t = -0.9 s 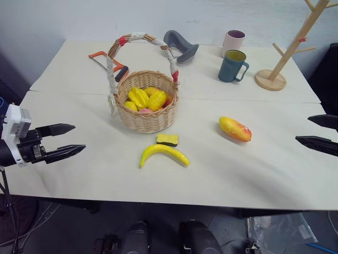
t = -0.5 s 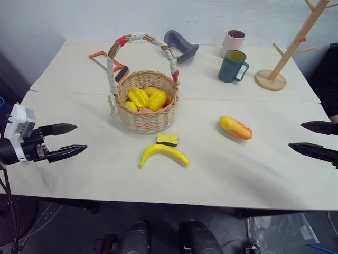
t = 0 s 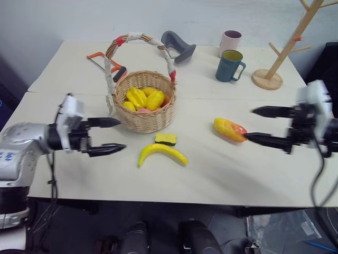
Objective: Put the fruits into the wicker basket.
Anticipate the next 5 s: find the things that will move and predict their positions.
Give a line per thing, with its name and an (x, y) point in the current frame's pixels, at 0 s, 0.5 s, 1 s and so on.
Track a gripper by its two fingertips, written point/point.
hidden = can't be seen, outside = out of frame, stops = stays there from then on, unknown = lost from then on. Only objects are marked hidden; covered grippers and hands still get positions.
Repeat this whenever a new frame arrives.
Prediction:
yellow and black sponge: (167, 140) (167, 140) (164, 139) (186, 128) (280, 147) (288, 172) (288, 172) hidden hidden hidden hidden
yellow banana: (164, 152) (164, 152) (164, 152) (164, 152) (164, 152) (164, 152) (164, 152) (162, 154) (165, 105) (158, 101) (151, 96)
left gripper: (121, 122)/(126, 146) (140, 126)/(140, 153) (137, 122)/(139, 149) (144, 121)/(146, 150) (171, 120)/(168, 149) (176, 123)/(171, 151) (172, 137)/(167, 160) (167, 148)/(166, 156) (167, 103)/(169, 108) (159, 108)/(159, 122) (151, 113)/(150, 136)
right gripper: (251, 111)/(242, 135) (185, 116)/(180, 135) (171, 128)/(160, 141) (189, 124)/(183, 133) (286, 149)/(277, 155) (311, 161)/(287, 170) (249, 143)/(239, 176) (239, 140)/(227, 170) (229, 139)/(218, 168) (248, 137)/(233, 162) (266, 136)/(248, 157)

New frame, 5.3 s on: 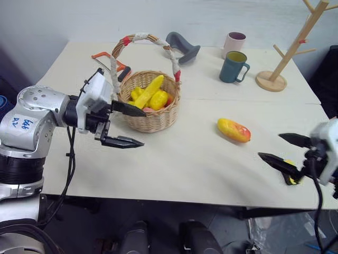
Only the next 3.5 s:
yellow and black sponge: (288, 172) (288, 172) (288, 172) hidden (287, 168) (281, 164) (281, 164) (289, 171)
yellow banana: (147, 94) (145, 93) (142, 93) (137, 92) (139, 91) (133, 91) (145, 87) (212, 83)
yellow-red mango: (233, 130) (231, 129) (212, 109) (171, 85) (145, 96) (139, 97) (148, 93) (209, 95)
wicker basket: (146, 95) (146, 95) (142, 95) (137, 94) (137, 94) (132, 93) (143, 88) (212, 87)
left gripper: (147, 115)/(144, 144) (159, 114)/(157, 144) (141, 105)/(145, 132) (114, 97)/(124, 120) (116, 93)/(128, 117) (124, 88)/(136, 113) (129, 82)/(141, 107) (153, 82)/(161, 107)
right gripper: (278, 135)/(258, 153) (243, 116)/(227, 130) (213, 104)/(200, 120) (175, 75)/(162, 94) (157, 71)/(140, 88) (167, 70)/(153, 82) (173, 73)/(170, 78) (249, 76)/(245, 81)

